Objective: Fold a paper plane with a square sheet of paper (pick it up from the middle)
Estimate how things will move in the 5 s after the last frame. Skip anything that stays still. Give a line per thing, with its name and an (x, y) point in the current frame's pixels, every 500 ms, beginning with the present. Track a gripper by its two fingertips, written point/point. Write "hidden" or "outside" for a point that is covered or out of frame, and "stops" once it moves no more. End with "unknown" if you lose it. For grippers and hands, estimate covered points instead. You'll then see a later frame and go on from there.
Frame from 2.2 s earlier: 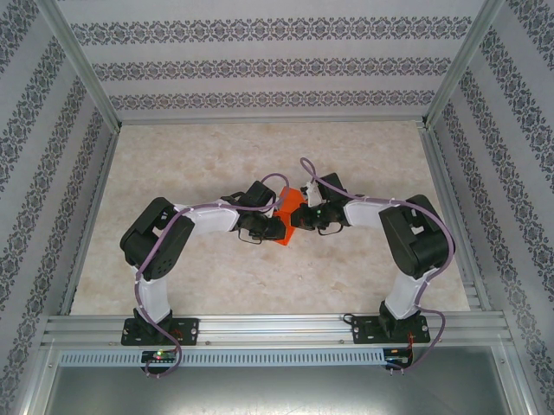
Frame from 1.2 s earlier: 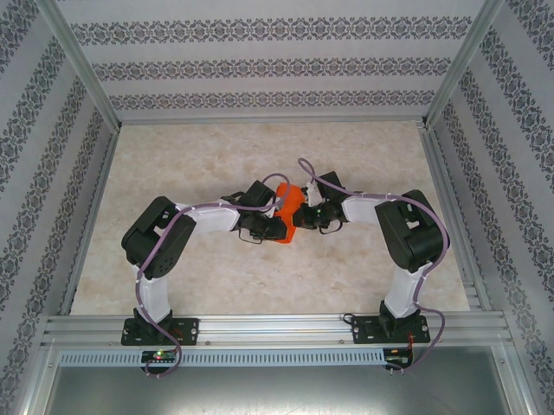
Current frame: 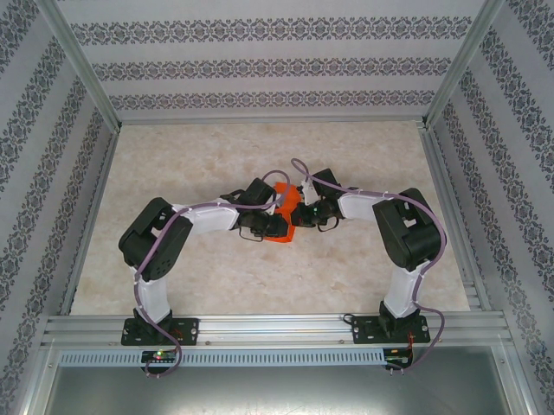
robot's left gripper: (282, 233)/(286, 234) (289, 231)/(293, 230) (289, 235)/(293, 235) (289, 236)/(293, 236) (290, 236)/(294, 236) (291, 235)/(294, 234) (291, 234)/(294, 233) (291, 232)/(294, 231) (291, 231)/(294, 229) (288, 224)/(291, 223) (288, 223)/(291, 222)
robot's right gripper: (292, 223)/(292, 223) (292, 223)/(292, 223) (292, 223)/(292, 223) (293, 223)/(293, 223) (305, 220)/(306, 220) (293, 244)/(293, 244) (292, 242)/(292, 242) (292, 241)/(292, 241) (293, 241)/(293, 241) (293, 241)/(293, 241) (299, 229)/(299, 229)

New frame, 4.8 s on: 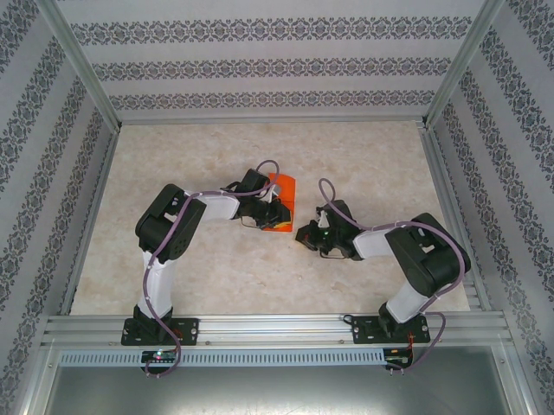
robot's left gripper: (288, 223)/(291, 222) (289, 222)/(291, 220) (289, 221)/(291, 219) (288, 222)/(291, 220) (288, 222)/(291, 220) (288, 221)/(291, 219) (287, 220)/(290, 218) (283, 216)/(286, 214) (274, 207)/(277, 206) (268, 201)/(271, 200) (267, 202)/(271, 200)
robot's right gripper: (295, 238)/(295, 238) (294, 224)/(294, 224) (292, 225)/(292, 225) (292, 223)/(292, 223) (290, 230)/(290, 230) (291, 228)/(291, 228) (291, 228)/(291, 228) (291, 228)/(291, 228) (291, 228)/(291, 228) (291, 228)/(291, 228) (297, 222)/(298, 223)

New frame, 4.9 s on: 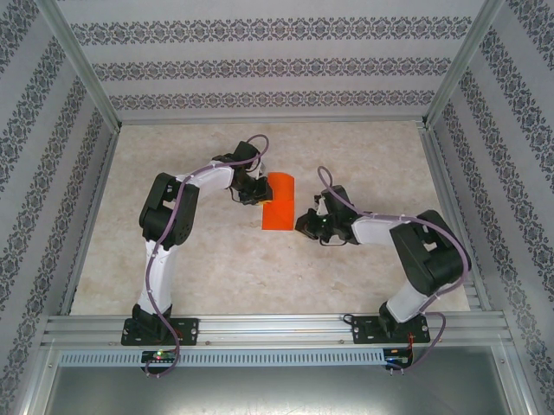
orange sheet of paper: (279, 201) (279, 202) (279, 202) (278, 202) (276, 201) (272, 201) (267, 202) (268, 200) (268, 198) (270, 194) (269, 193)
robot's left gripper: (267, 201)/(270, 200) (269, 201)/(272, 200) (265, 195)/(274, 192) (251, 207)/(268, 204) (244, 208)/(262, 203) (251, 201)/(265, 192) (261, 190)/(269, 181) (263, 191)/(269, 183) (264, 195)/(272, 187) (268, 192)/(272, 186) (269, 191)/(271, 188)
robot's right gripper: (296, 228)/(296, 228) (291, 199)/(296, 201) (287, 199)/(293, 200) (280, 206)/(283, 207) (276, 204)/(276, 204) (271, 193)/(271, 193) stops

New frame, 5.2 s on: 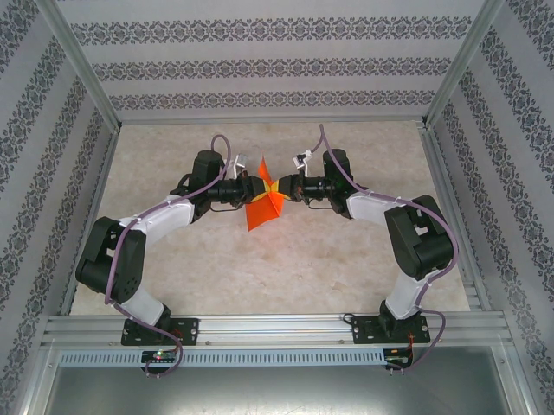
orange sheet of paper: (267, 195) (272, 189) (274, 184) (279, 184) (284, 184) (289, 184) (305, 209) (299, 227) stops
robot's left gripper: (269, 191)/(270, 189) (269, 190)/(270, 190) (271, 183)/(271, 183) (271, 184)/(271, 183) (270, 186)/(272, 184) (263, 193)/(272, 184) (248, 194)/(260, 184) (229, 198)/(241, 188) (233, 204)/(245, 195) (273, 212)/(283, 209) (286, 232)/(291, 232)
robot's right gripper: (271, 189)/(271, 189) (278, 186)/(282, 191) (279, 194)/(284, 204) (274, 188)/(276, 194) (276, 191)/(276, 194) (289, 197)/(289, 197) (332, 220)/(332, 220) (303, 237)/(307, 233) (285, 240)/(296, 234) (318, 237)/(329, 237) (319, 240)/(330, 241)

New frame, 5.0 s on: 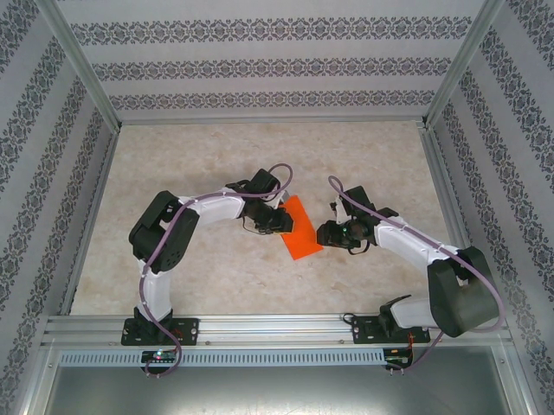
robot's left gripper: (286, 232)/(291, 232) (282, 236)/(287, 236) (282, 236)/(287, 236) (282, 236)/(287, 236) (282, 236)/(287, 236) (282, 236)/(287, 236) (283, 236)/(287, 236) (279, 224)/(285, 224) (278, 226)/(282, 226) stops
robot's right gripper: (319, 240)/(330, 241) (316, 240)/(326, 242) (310, 243)/(318, 246) (308, 236)/(314, 238) (306, 237)/(307, 237) (295, 233)/(295, 233) (291, 233)/(291, 233) (291, 236)/(291, 236) (289, 234)/(289, 234) stops

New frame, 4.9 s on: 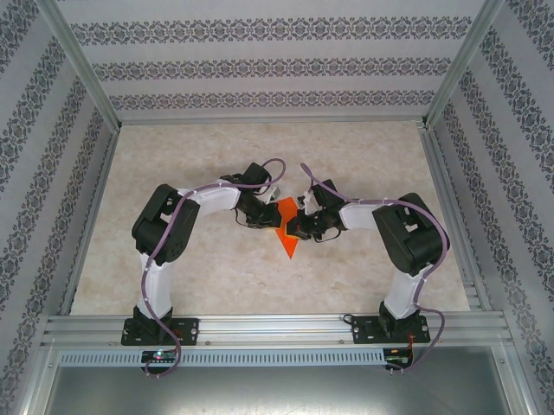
robot's left gripper: (277, 228)/(279, 227) (277, 229)/(280, 229) (277, 229)/(279, 228) (277, 229)/(280, 228) (271, 225)/(277, 224) (271, 217)/(277, 216) (276, 221)/(279, 220) (282, 232)/(283, 231) stops

